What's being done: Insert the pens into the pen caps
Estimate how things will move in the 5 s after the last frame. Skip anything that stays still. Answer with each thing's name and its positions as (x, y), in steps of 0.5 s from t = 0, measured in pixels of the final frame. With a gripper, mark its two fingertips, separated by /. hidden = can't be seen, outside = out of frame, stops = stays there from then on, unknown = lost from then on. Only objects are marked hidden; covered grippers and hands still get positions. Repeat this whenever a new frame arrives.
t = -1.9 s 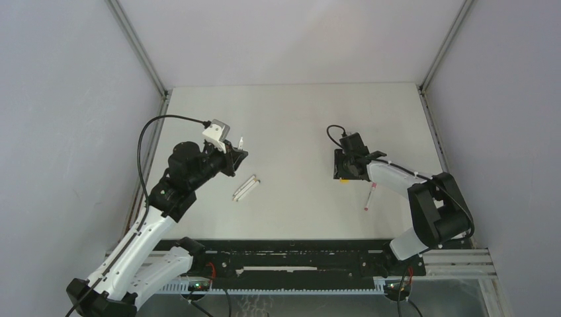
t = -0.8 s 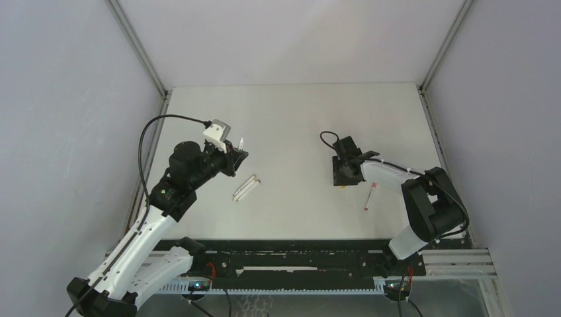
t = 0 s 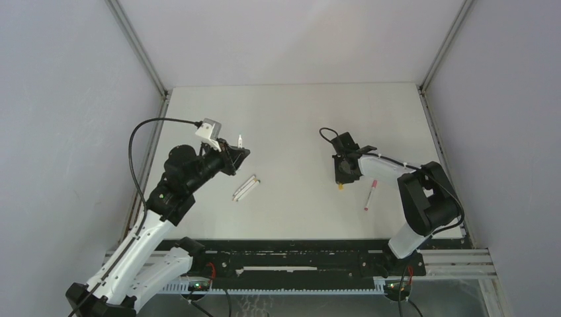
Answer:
white pen with orange tip: (240, 150) (257, 159) (275, 170) (282, 174) (282, 175) (282, 175) (282, 177) (282, 178) (280, 174) (279, 181) (280, 184)
orange pen cap: (340, 186) (321, 171) (299, 155) (287, 150) (285, 153) (284, 156) (283, 160) (284, 162) (283, 159) (283, 167) (284, 170)
robot's left gripper: (247, 150)/(248, 150) (278, 163)/(279, 163) (289, 171)/(290, 171) (293, 173)/(294, 174) (293, 174)/(294, 174) (291, 174)/(292, 174) (291, 176)/(292, 177) (292, 177)/(292, 178) (288, 170)/(289, 171) (291, 178)/(291, 179) (291, 180)/(292, 181)
robot's right gripper: (340, 181)/(341, 181) (315, 151)/(316, 151) (294, 139)/(295, 139) (286, 143)/(286, 143) (284, 145)/(285, 145) (283, 150)/(283, 150) (283, 155)/(283, 154) (284, 158)/(284, 157) (287, 177)/(299, 164) (282, 163)/(288, 154) (282, 162)/(282, 161)

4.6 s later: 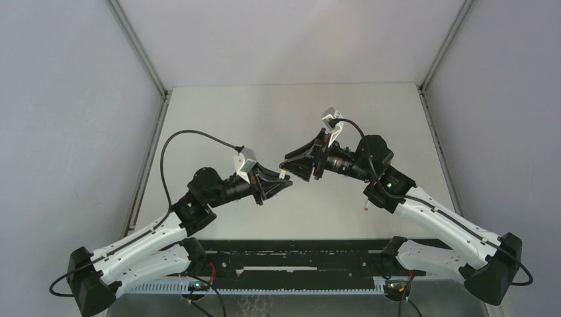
white pen with orange tip: (280, 183) (280, 184) (280, 186) (279, 188) (277, 191) (287, 192) (297, 193) (308, 194) (347, 197) (358, 199) (359, 199)
orange pen cap: (283, 169) (285, 170) (284, 174) (282, 175) (279, 177) (289, 178) (299, 179) (310, 179) (351, 183) (362, 185) (363, 185)
robot's left gripper: (291, 179)/(292, 180) (291, 180)/(292, 182) (291, 183)/(292, 185) (289, 185)/(290, 186) (287, 187)/(288, 189) (283, 189)/(283, 190) (282, 194)/(283, 195) (264, 152)/(275, 172) (233, 155)/(252, 158) (223, 161)/(243, 163) (241, 171)/(253, 172)
robot's right gripper: (281, 163)/(285, 156) (282, 163)/(282, 163) (281, 167)/(281, 166) (279, 171)/(279, 170) (274, 173)/(275, 173) (271, 177)/(272, 176) (269, 182)/(270, 181) (306, 173)/(307, 173) (363, 175)/(364, 175) (364, 182)/(367, 183) (361, 173)/(367, 175)

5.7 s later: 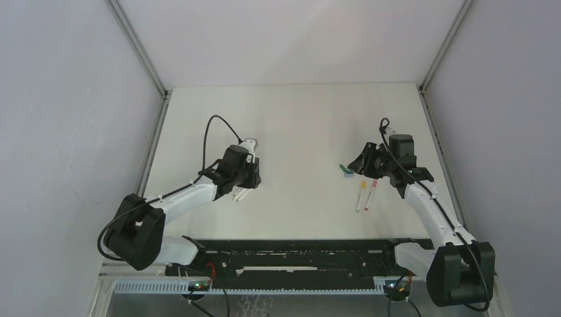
white pen with green tip: (249, 191) (249, 192) (250, 192) (252, 194) (260, 197) (275, 178) (278, 170) (277, 169) (284, 178) (305, 206) (306, 229)
robot's left gripper: (253, 179)/(260, 180) (253, 182)/(258, 183) (252, 186)/(256, 187) (253, 189)/(257, 190) (263, 190)/(263, 190) (278, 169)/(278, 169) (278, 162)/(278, 162) (277, 160)/(277, 160) (267, 161)/(279, 163) (281, 181)/(293, 200) (298, 218)/(302, 240)
robot's right gripper: (349, 166)/(356, 168) (348, 166)/(355, 168) (348, 166)/(355, 168) (348, 167)/(354, 168) (348, 167)/(354, 169) (309, 185)/(321, 182) (276, 189)/(286, 185) (270, 186)/(273, 184) (277, 186)/(278, 186) (309, 227)/(310, 227) (313, 249)/(313, 249)

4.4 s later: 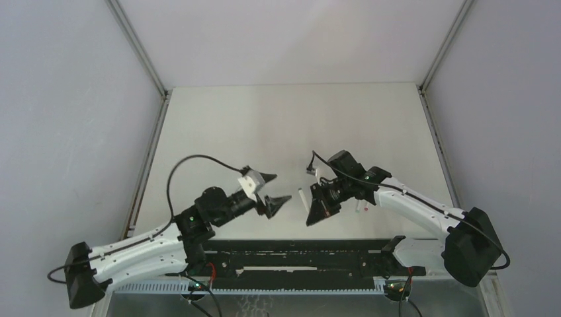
white pen with green tip: (305, 203) (306, 228) (303, 236) (292, 217) (281, 197) (268, 178) (261, 174) (260, 173) (259, 173) (258, 173) (272, 183)
green pen cap: hidden hidden (343, 167) (343, 167) (343, 167) (343, 167) hidden hidden (344, 168) (334, 165) (308, 153)
robot's left gripper: (277, 176)/(290, 194) (297, 216)/(302, 239) (301, 221)/(304, 241) (305, 238)/(305, 242) (303, 229)/(303, 231) (276, 176)/(277, 177) (269, 167)/(270, 168) (271, 169)/(272, 170) (269, 168)/(270, 169) (268, 167)/(269, 167) (283, 177)/(284, 178)
robot's right gripper: (308, 223)/(309, 223) (313, 249)/(313, 248) (308, 253)/(309, 253) (305, 253)/(306, 253) (306, 219)/(314, 214) (339, 175)/(353, 174) (339, 169)/(348, 168) (340, 165)/(346, 164) (342, 165)/(346, 165) (335, 164)/(336, 164) (308, 145)/(309, 145)

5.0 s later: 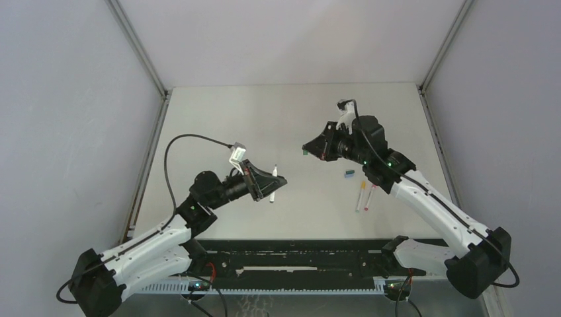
green pen cap: (305, 151) (292, 154) (286, 157) (284, 162) (283, 165) (282, 167) (281, 169) (286, 166) (288, 174) (287, 176) (286, 178)
robot's left gripper: (285, 179)/(286, 180) (294, 182)/(295, 183) (295, 183)/(295, 183) (294, 180)/(294, 181) (293, 181)/(294, 181) (292, 181)/(293, 182) (288, 181)/(288, 182) (292, 178)/(293, 179) (295, 184)/(295, 186) (295, 186)/(295, 188) (293, 189)/(293, 191)
robot's right gripper: (306, 146)/(306, 146) (291, 149)/(291, 149) (285, 153)/(285, 153) (284, 157)/(284, 157) (283, 162)/(284, 162) (282, 166)/(283, 166) (281, 168)/(282, 168) (282, 177)/(293, 171) (292, 173)/(300, 162) (282, 175)/(285, 169) (282, 175)/(283, 174)

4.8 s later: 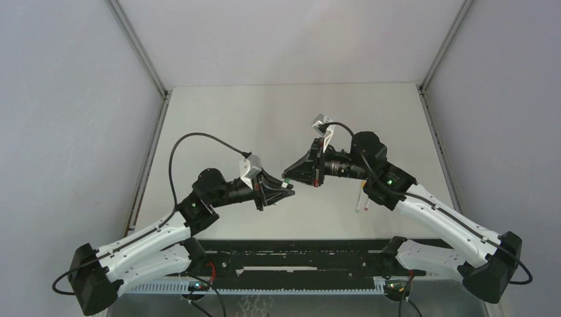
white pen with green tip: (281, 190) (277, 193) (277, 194) (277, 195) (275, 198) (274, 199) (272, 200) (272, 192) (274, 180) (279, 175) (305, 182)
green pen cap: (287, 178) (283, 179) (282, 180) (281, 182) (279, 185) (276, 185) (274, 186) (273, 177) (273, 163) (275, 158) (303, 167)
robot's left gripper: (294, 188)/(294, 189) (290, 188)/(291, 189) (288, 187)/(289, 188) (289, 192)/(290, 193) (288, 194)/(288, 195) (285, 194)/(286, 195) (283, 195)/(283, 196) (285, 193)/(285, 195) (284, 173)/(285, 173) stops
robot's right gripper: (283, 173)/(283, 173) (280, 174)/(280, 174) (277, 173)/(277, 173) (276, 179)/(276, 178) (274, 183)/(275, 182) (270, 183)/(270, 183) (269, 186)/(270, 185) (276, 180)/(278, 179) (293, 195)/(303, 186) (271, 198)/(280, 191) (275, 187)/(276, 186)

